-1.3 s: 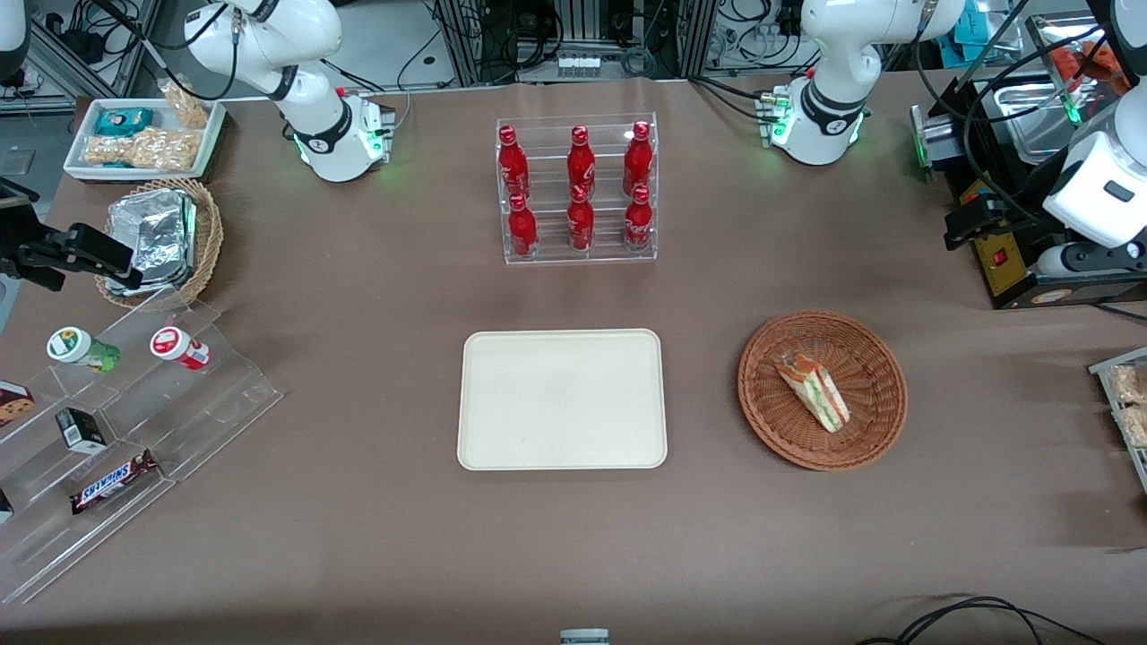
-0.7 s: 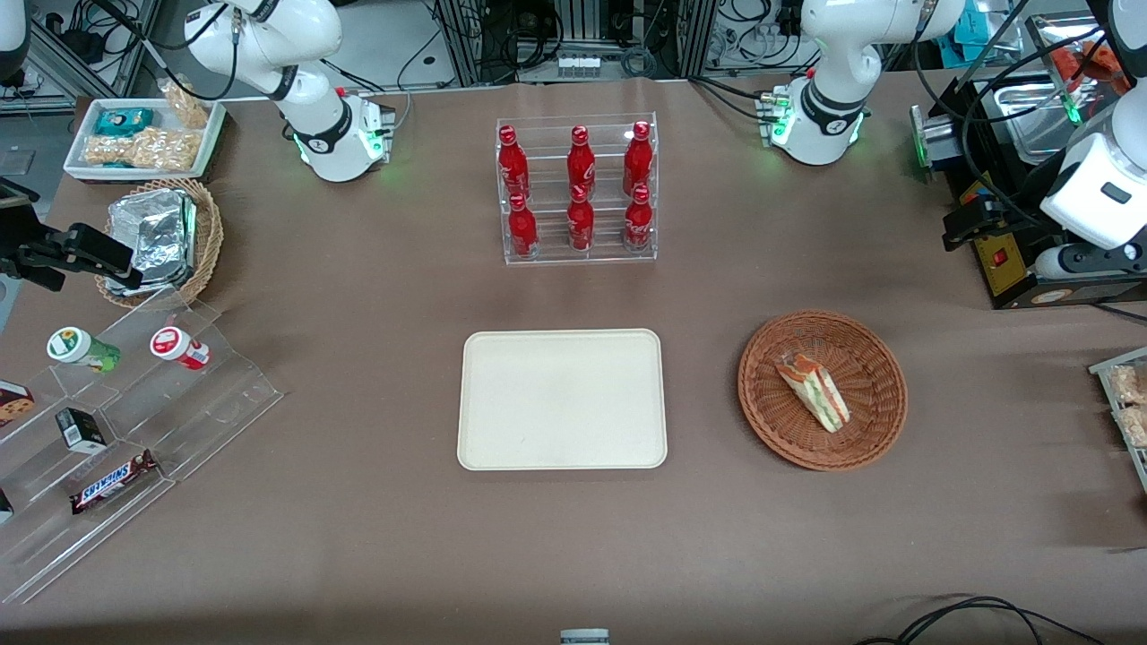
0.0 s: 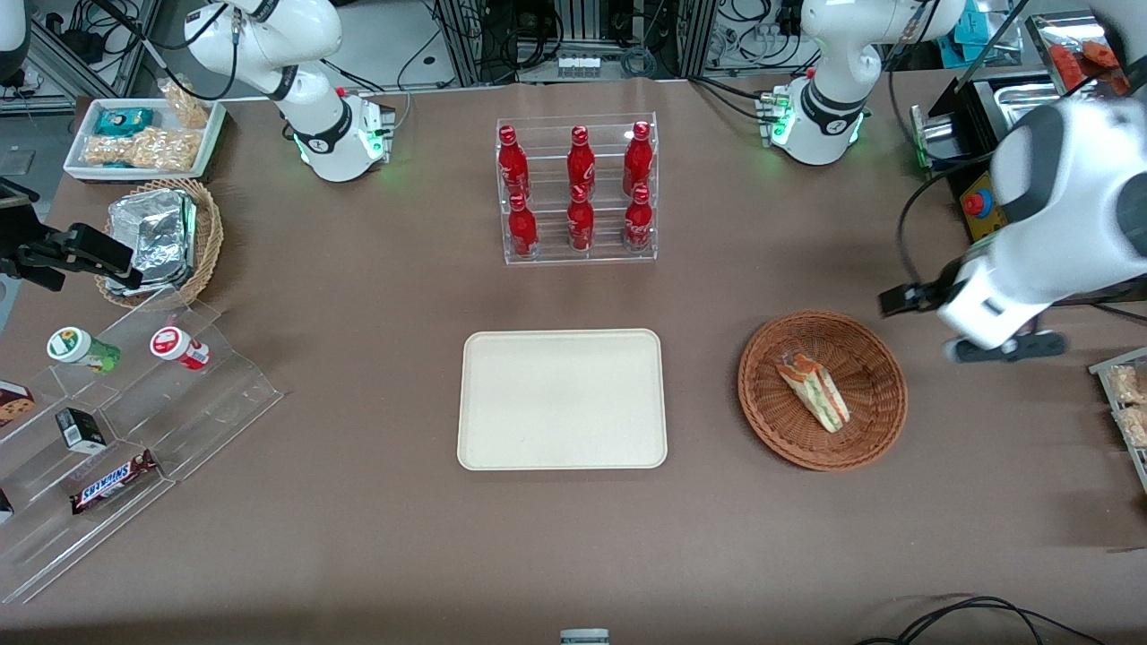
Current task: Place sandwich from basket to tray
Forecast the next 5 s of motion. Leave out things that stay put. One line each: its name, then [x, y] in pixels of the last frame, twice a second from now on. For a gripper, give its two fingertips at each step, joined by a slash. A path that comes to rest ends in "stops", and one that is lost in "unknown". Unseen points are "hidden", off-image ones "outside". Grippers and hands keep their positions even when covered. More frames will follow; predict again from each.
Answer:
wrapped triangular sandwich: [814, 391] [814, 391] [814, 391] [814, 391] [819, 378] [750, 386] [645, 402] [578, 408] [554, 405] stops
gripper: [887, 310]/[948, 304] [826, 356]/[874, 336] [805, 385]/[835, 350] [804, 391]/[823, 366] [820, 372]/[828, 363] [749, 375]/[755, 370] [640, 393]/[647, 391] [558, 382]/[566, 382] [552, 384]/[559, 383] [529, 390]/[567, 382] [597, 352]/[655, 339]

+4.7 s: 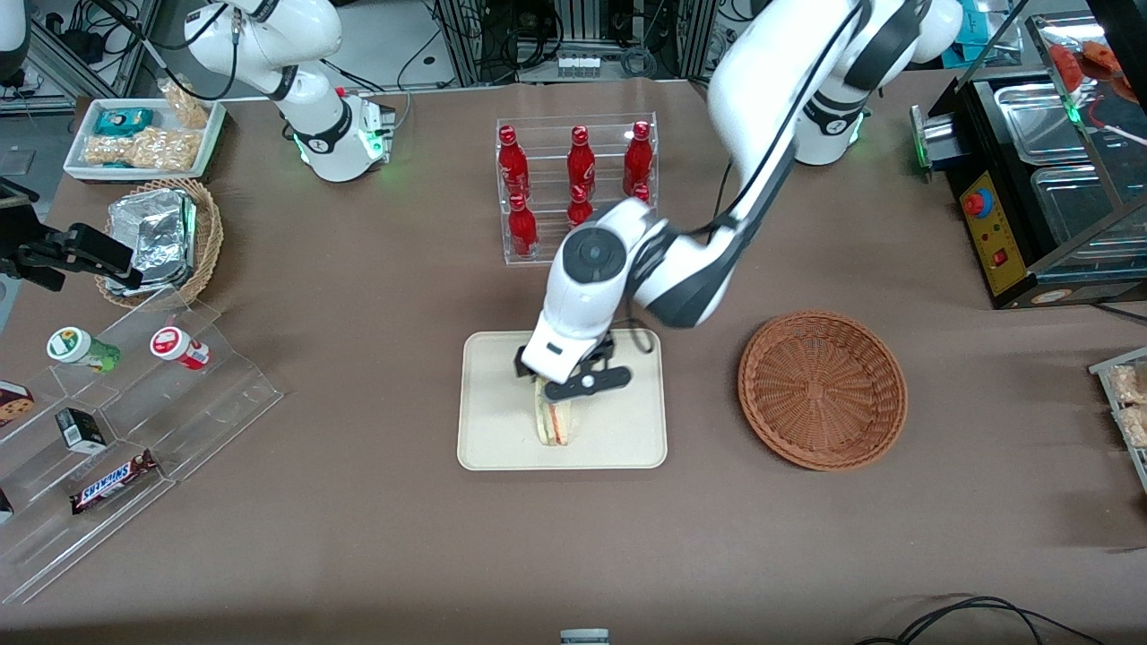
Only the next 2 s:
gripper: [539, 377]/[590, 366] [665, 344]/[723, 324] [796, 333]/[857, 320] [904, 270]/[972, 264] [942, 263]/[1013, 257]

